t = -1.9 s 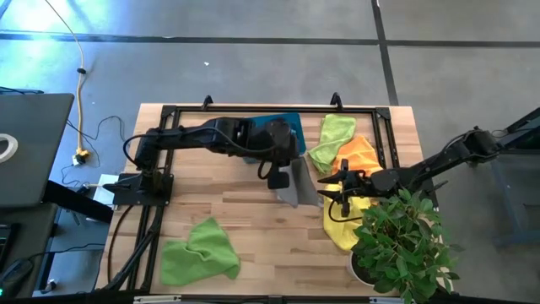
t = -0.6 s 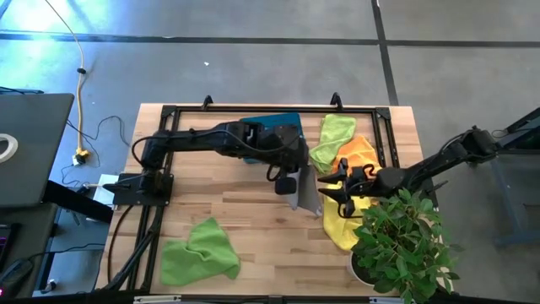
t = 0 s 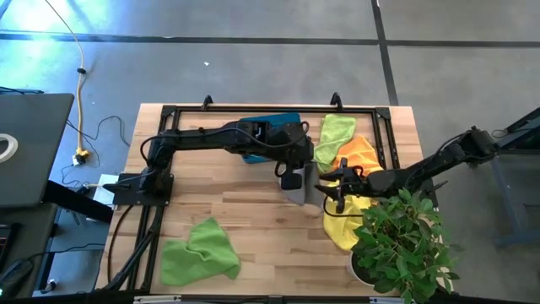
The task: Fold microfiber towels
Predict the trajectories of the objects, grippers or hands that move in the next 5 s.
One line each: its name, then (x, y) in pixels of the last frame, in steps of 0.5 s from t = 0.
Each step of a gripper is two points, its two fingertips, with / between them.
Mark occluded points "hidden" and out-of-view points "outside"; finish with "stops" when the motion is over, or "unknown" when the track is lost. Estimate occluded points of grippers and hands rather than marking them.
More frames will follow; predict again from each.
gray microfiber towel: (304, 186) (304, 185) (304, 185) (302, 186) (299, 180) (294, 178) (292, 164) (289, 160) (285, 176) (282, 199) (281, 205)
robot's left gripper: (311, 162)/(311, 162) (310, 159)/(310, 159) (307, 160)/(307, 160) (285, 173)/(285, 173) (266, 176)/(266, 176) (261, 166)/(261, 166) (257, 146)/(257, 146) (257, 144)/(257, 144) (257, 207)/(257, 207) (257, 245)/(257, 245) (254, 239)/(254, 239)
robot's right gripper: (314, 186)/(315, 178) (319, 194)/(321, 187) (321, 193)/(322, 192) (318, 190)/(318, 190) (323, 181)/(323, 181) (323, 169)/(323, 169) (317, 150)/(317, 150) (312, 140)/(312, 140) (315, 196)/(315, 196) (316, 230)/(316, 230) (317, 222)/(317, 222)

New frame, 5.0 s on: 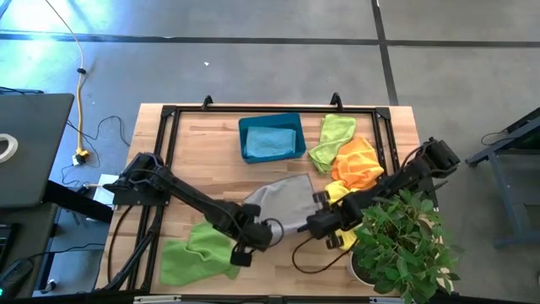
gray microfiber towel: (281, 205) (281, 193) (280, 191) (283, 168) (283, 168) (275, 204) (273, 209) stops
robot's left gripper: (254, 239)/(254, 239) (255, 187)/(255, 187) (250, 202)/(250, 202) (257, 162)/(257, 162) (253, 181)/(253, 181) (258, 249)/(258, 249) (252, 237)/(252, 237) (243, 221)/(243, 221) (241, 217)/(241, 217) (238, 215)/(238, 215) (237, 216)/(237, 216)
robot's right gripper: (317, 222)/(317, 222) (317, 177)/(317, 177) (317, 186)/(317, 186) (316, 146)/(316, 146) (318, 157)/(318, 157) (320, 214)/(320, 214) (309, 213)/(309, 213) (297, 195)/(297, 195) (292, 189)/(292, 189) (292, 193)/(290, 188) (293, 195)/(291, 188)

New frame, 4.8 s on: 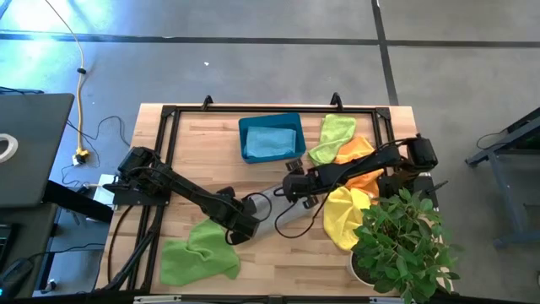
robot's left gripper: (237, 216)/(237, 216) (236, 218)/(236, 218) (232, 212)/(233, 217) (248, 221)/(248, 227) (239, 217)/(239, 222) (235, 213)/(235, 217) (248, 222)/(248, 227) (246, 223)/(246, 228) (247, 226)/(248, 230) (258, 233)/(259, 238) (254, 223)/(255, 228)
robot's right gripper: (293, 186)/(290, 179) (296, 198)/(295, 192) (297, 199)/(296, 193) (298, 199)/(298, 193) (298, 199)/(298, 193) (299, 199)/(298, 193) (292, 198)/(293, 191) (289, 209)/(292, 204) (300, 202)/(304, 197) (301, 189)/(304, 183) (296, 178)/(301, 172)

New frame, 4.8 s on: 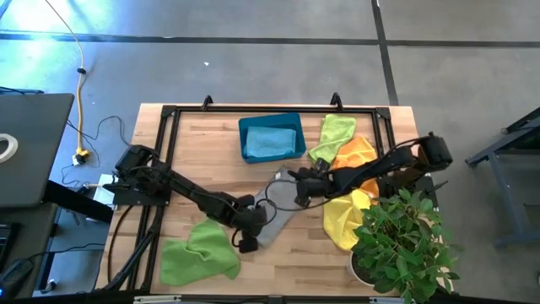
robot's left gripper: (258, 226)/(258, 231) (250, 220)/(251, 225) (249, 219)/(249, 224) (249, 219)/(250, 223) (251, 223)/(252, 228) (245, 220)/(245, 225) (235, 213)/(235, 219) stops
robot's right gripper: (299, 182)/(302, 176) (294, 182)/(301, 173) (292, 190)/(298, 182) (296, 188)/(298, 187) (307, 181)/(307, 181) (304, 183)/(304, 183) (285, 202)/(285, 202) (272, 214)/(272, 214) (269, 219)/(269, 219) (262, 226)/(265, 217) (292, 211)/(294, 200)

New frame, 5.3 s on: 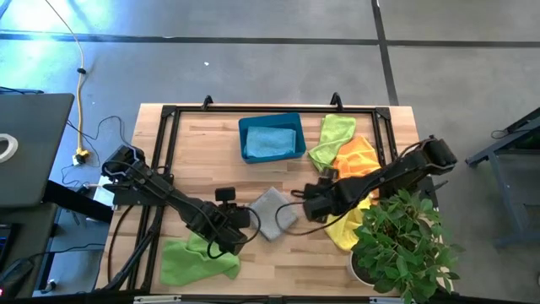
gray microfiber towel: (272, 214) (272, 214) (272, 214) (272, 214) (272, 214) (273, 213) (278, 209) (300, 187) (305, 156) (292, 141) (279, 137)
robot's left gripper: (239, 213)/(239, 219) (253, 223)/(252, 228) (261, 221)/(260, 228) (262, 229)/(259, 237) (267, 229)/(264, 238) (271, 225)/(269, 232) (273, 226)/(273, 226) (298, 184)/(298, 184) (300, 144)/(300, 144) (283, 127)/(283, 127) (265, 125)/(266, 125)
robot's right gripper: (314, 197)/(316, 188) (325, 194)/(328, 186) (328, 191)/(329, 182) stops

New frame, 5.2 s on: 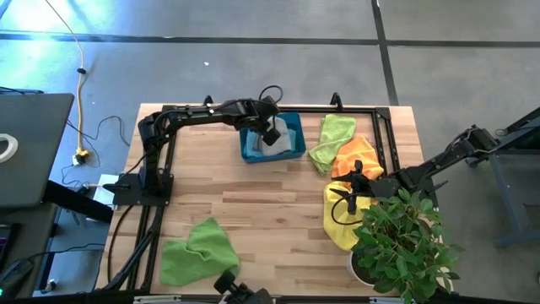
darker green microfiber towel: (199, 256) (199, 256) (199, 256) (199, 256) (199, 256) (199, 256) (200, 256) (217, 253) (254, 250) (292, 246) (299, 239)
robot's left gripper: (263, 126)/(263, 126) (269, 126)/(274, 132) (284, 174)/(286, 183) (239, 237)/(239, 247) (216, 251)/(214, 261) (212, 260)/(208, 271) (216, 256)/(213, 265) (231, 241)/(231, 242) (278, 223)/(278, 223) (304, 240)/(304, 240) (305, 232)/(305, 232)

